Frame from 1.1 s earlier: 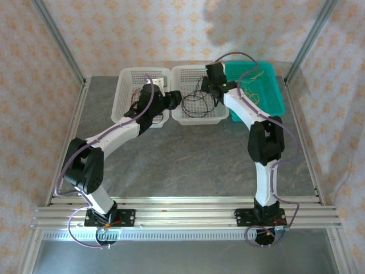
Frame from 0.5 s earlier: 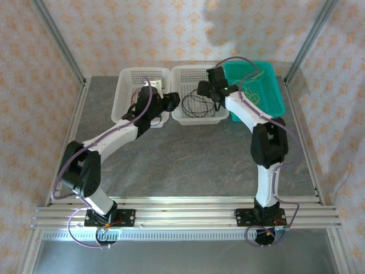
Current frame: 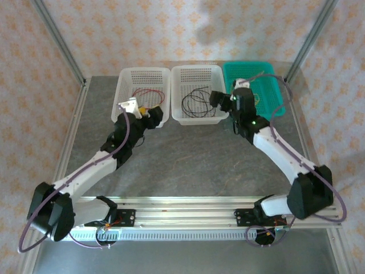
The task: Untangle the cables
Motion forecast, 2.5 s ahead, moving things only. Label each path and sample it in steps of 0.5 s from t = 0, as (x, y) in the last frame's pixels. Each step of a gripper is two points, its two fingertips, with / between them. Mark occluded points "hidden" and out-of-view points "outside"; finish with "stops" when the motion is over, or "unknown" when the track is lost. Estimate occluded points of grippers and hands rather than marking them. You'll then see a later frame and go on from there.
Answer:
left gripper: (120, 108)/(143, 108) (109, 122)/(135, 118) (98, 136)/(127, 128) (96, 139)/(124, 131) (95, 136)/(123, 128) (94, 132)/(122, 124)
right gripper: (220, 97)/(245, 98) (234, 111)/(260, 118) (248, 125)/(276, 138) (250, 131)/(279, 143) (249, 128)/(277, 139) (248, 124)/(276, 134)

